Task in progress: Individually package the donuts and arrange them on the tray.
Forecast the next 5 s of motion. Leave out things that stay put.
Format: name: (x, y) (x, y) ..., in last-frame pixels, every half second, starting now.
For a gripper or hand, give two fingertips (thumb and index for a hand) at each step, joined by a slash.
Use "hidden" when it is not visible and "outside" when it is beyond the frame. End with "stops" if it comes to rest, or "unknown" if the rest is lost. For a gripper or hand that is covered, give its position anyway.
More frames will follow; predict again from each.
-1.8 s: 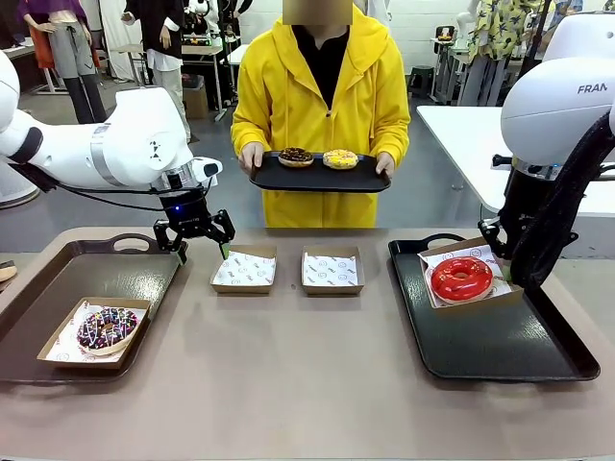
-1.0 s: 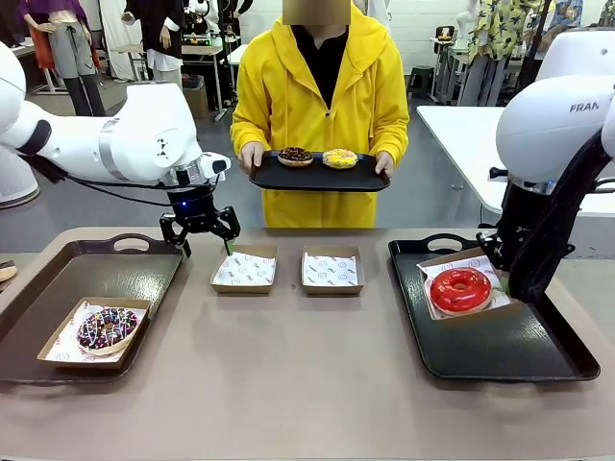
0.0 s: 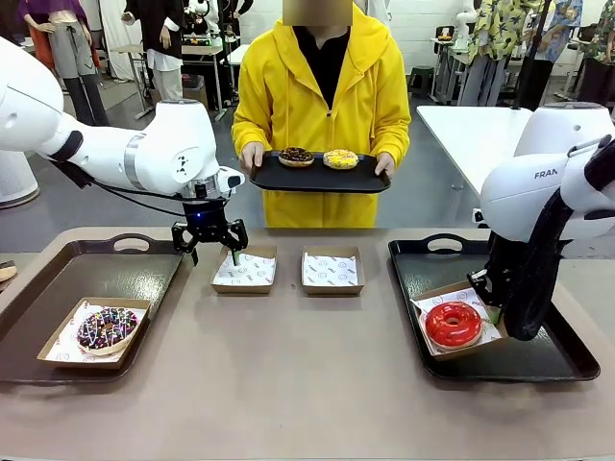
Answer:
red glazed donut: (454, 326) (455, 330) (457, 335) (458, 338) (459, 341) stops
paper-lined cardboard box: (460, 319) (462, 325) (464, 330) (465, 332) stops
paper-lined cardboard box: (245, 270) (245, 270) (245, 270) (245, 270) (245, 270) (245, 270) (245, 270) (248, 259) (251, 232) (254, 211) (254, 200)
hand on the left: (258, 166)/(252, 177) (258, 167)/(252, 177) (257, 167)/(252, 178) (257, 166)/(252, 177) (257, 165)/(252, 176) (257, 164)/(252, 176) (256, 164)/(251, 175) (256, 163)/(251, 175) (258, 163)/(252, 174) (265, 164)/(263, 173) (281, 168)/(288, 170)
robot's left gripper: (236, 263)/(198, 264) (238, 267)/(200, 268) (239, 266)/(201, 267) (238, 266)/(203, 267) (239, 265)/(201, 266) (227, 269)/(215, 270) (224, 271)/(219, 271) (222, 270)/(221, 270) (220, 250)/(220, 250) (227, 197)/(226, 197) (225, 187)/(225, 187)
robot's right gripper: (497, 322)/(496, 322) (500, 332)/(499, 332) (512, 333)/(488, 332) (520, 333)/(484, 331) (530, 331)/(477, 328) (532, 331)/(479, 327) (533, 331)/(480, 327) (535, 329)/(482, 324) (563, 314)/(511, 290) outside outside

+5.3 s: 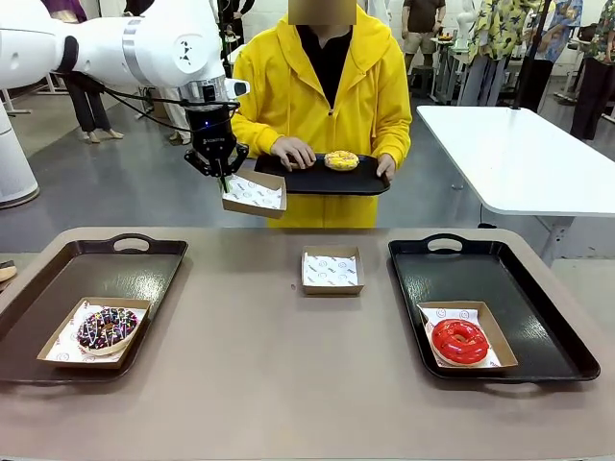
chocolate glazed donut: (297, 158) (295, 153) (274, 155) (260, 188) (260, 190) (260, 192) (260, 193) (248, 184) (178, 191) (137, 217) (135, 223)
paper-lined cardboard box: (254, 193) (255, 192) (255, 192) (255, 193) (255, 193) (255, 194) (255, 194) (243, 185) (169, 191) (128, 216) (126, 220)
yellow sprinkled donut: (341, 161) (340, 161) (338, 160) (340, 160) (337, 165) (334, 170) (327, 174) (326, 175) (330, 172) (335, 166) (334, 163)
small black serving tray: (321, 175) (320, 175) (318, 174) (321, 174) (317, 179) (314, 183) (306, 188) (306, 189) (308, 184) (315, 178) (313, 176)
hand on the left: (291, 170)/(304, 168) (291, 159)/(306, 156) (258, 161)/(272, 158) (239, 192)/(252, 197) (244, 183)/(249, 190) (250, 174)/(246, 183) (244, 173)/(238, 183) (242, 175)/(236, 185) (246, 181)/(239, 189) (253, 175)/(246, 183) (252, 171)/(246, 180)
hand on the right: (378, 176)/(386, 181) (377, 176)/(385, 182) (375, 175)/(383, 181) (377, 174)/(385, 181) (373, 179)/(382, 185) (370, 183)/(378, 190) (362, 188)/(371, 194) (362, 188)/(371, 195) (367, 184)/(376, 191) (372, 178)/(380, 185) (370, 177)/(379, 183)
robot's left gripper: (227, 190)/(226, 190) (227, 188)/(226, 188) (227, 188)/(226, 188) (227, 188)/(226, 188) (227, 188)/(226, 188) (227, 188)/(226, 188) (227, 188)/(226, 188) (210, 178)/(210, 178) (135, 186)/(134, 187) (95, 210)/(94, 210) (94, 214)/(93, 214)
robot's right gripper: outside outside outside outside outside outside outside outside (534, 207)/(508, 164) (478, 228)/(444, 196) (475, 232)/(442, 200)

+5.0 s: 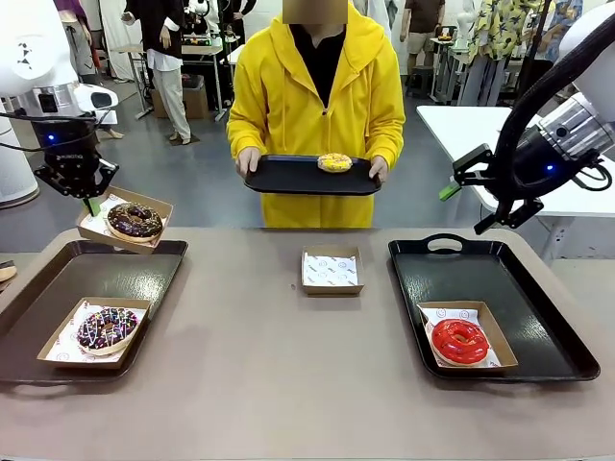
chocolate glazed donut: (135, 223) (135, 223) (126, 223) (118, 227) (117, 232) (118, 233) (118, 233) (119, 235) (124, 245) (129, 256) (133, 260)
paper-lined cardboard box: (126, 220) (126, 220) (116, 221) (109, 223) (108, 227) (109, 228) (109, 227) (109, 228) (114, 242) (121, 252) (125, 257)
robot's left gripper: (94, 214)/(93, 214) (94, 214)/(94, 214) (83, 214)/(83, 214) (77, 217)/(77, 217) (78, 224)/(78, 224) (78, 223)/(78, 223) (78, 223)/(78, 223) (78, 223)/(78, 223) (86, 235)/(85, 235) (92, 246)/(91, 246) (99, 250)/(99, 250)
robot's right gripper: (475, 232)/(442, 200) (476, 231)/(443, 199) (457, 213)/(417, 192) (439, 194)/(397, 180) (404, 209)/(365, 200) (413, 200)/(373, 190) (413, 200)/(373, 191) (413, 200)/(373, 191) (395, 221)/(356, 218) (387, 248)/(349, 248) (386, 244)/(347, 242)

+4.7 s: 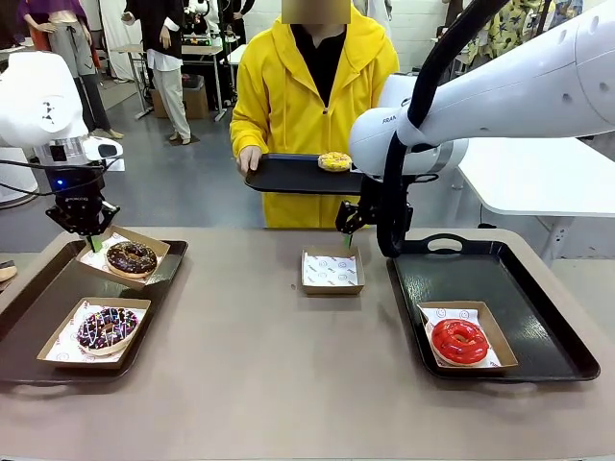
chocolate glazed donut: (132, 260) (133, 260) (135, 261) (138, 265) (143, 266) (144, 265) (144, 266) stops
paper-lined cardboard box: (124, 256) (126, 257) (127, 258) (131, 262) (136, 263) (137, 263) (137, 264) (135, 270) stops
paper-lined cardboard box: (332, 271) (332, 271) (332, 271) (332, 271) (332, 271) (332, 271) (332, 271) (332, 271) (333, 271) (333, 272) (331, 230)
robot's left gripper: (95, 250)/(95, 250) (99, 251)/(99, 251) (99, 252)/(99, 252) (105, 257)/(104, 257) (108, 257)/(108, 257) (110, 257)/(109, 257) (112, 258)/(107, 258) (118, 257)/(103, 257) (127, 254)/(92, 253) (130, 251)/(89, 251) (112, 225)/(77, 238)
robot's right gripper: (386, 247)/(347, 246) (385, 245)/(346, 243) (384, 249)/(345, 248) (383, 262)/(344, 263) (382, 271)/(344, 273) (381, 275)/(343, 276) (377, 275)/(344, 274) (370, 277)/(347, 276) (359, 276)/(357, 276) (358, 275)/(357, 275) (358, 235)/(357, 235)

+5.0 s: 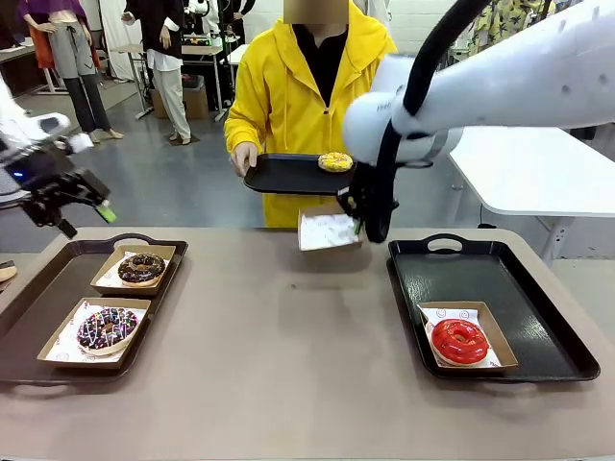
yellow sprinkled donut: (335, 162) (334, 161) (334, 163) (330, 166) (324, 170) (329, 184) (335, 193) (346, 181) (409, 181) (433, 217) (437, 236)
paper-lined cardboard box: (331, 230) (334, 193) (337, 193) (338, 193) (338, 193) (338, 194) (338, 195) (352, 183) (419, 181) (444, 217) (448, 236)
small black serving tray: (312, 175) (311, 174) (312, 175) (313, 175) (315, 175) (316, 175) (313, 176) (301, 181) (292, 183) (298, 183) (328, 178)
hand on the left: (253, 166)/(244, 177) (297, 148)/(312, 148) (319, 163)/(334, 166) (317, 170)/(334, 171) (309, 176)/(329, 175) (315, 193)/(334, 191) (278, 177)/(295, 170) (233, 177)/(239, 180) (218, 180)/(223, 185) (223, 182)/(229, 187) (260, 184)/(261, 189)
hand on the right: outside outside outside outside outside outside outside outside (349, 181)/(358, 188) (356, 180)/(365, 186) (380, 170)/(381, 175)
robot's left gripper: (112, 225)/(77, 238) (33, 198)/(19, 233) outside outside stops
robot's right gripper: (358, 235)/(357, 235) (363, 196)/(362, 196) (364, 196)/(363, 196) (368, 196)/(367, 196) (367, 196)/(366, 196) (367, 196)/(366, 196) (367, 196)/(366, 196) (378, 185)/(377, 185) (457, 174)/(456, 174) (479, 218)/(478, 218) (475, 239)/(474, 239)

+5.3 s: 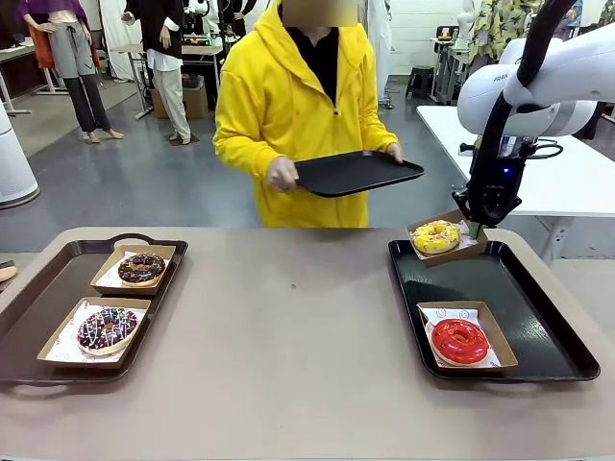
yellow sprinkled donut: (436, 237) (441, 240) (458, 255) (456, 265) (452, 266) stops
paper-lined cardboard box: (447, 237) (451, 240) (469, 255) (467, 265) (462, 266) stops
small black serving tray: (354, 173) (392, 158) (424, 147) (447, 145) (477, 146) (500, 156) (514, 168) (522, 173) stops
hand on the left: (293, 185)/(290, 190) (353, 173)/(347, 178) (409, 163)/(402, 169) (459, 163)/(453, 170) (505, 168)/(501, 175) (526, 178)/(524, 186) (535, 188)/(538, 197) (538, 191)/(546, 199) stops
hand on the right: (400, 161)/(393, 165) (427, 146)/(419, 149) (438, 132)/(430, 137) (443, 129)/(435, 134) (462, 130)/(454, 135) (470, 133)/(462, 137) outside outside outside (488, 157)/(497, 151) (488, 157)/(497, 151)
robot's right gripper: (475, 238)/(474, 238) (477, 239)/(477, 239) (498, 256)/(497, 256) (494, 268)/(494, 268) (489, 269)/(487, 269) (492, 269)/(479, 268) (501, 267)/(469, 264) (507, 262)/(467, 257) (509, 260)/(468, 256) (504, 243)/(469, 226) (587, 211)/(586, 164)

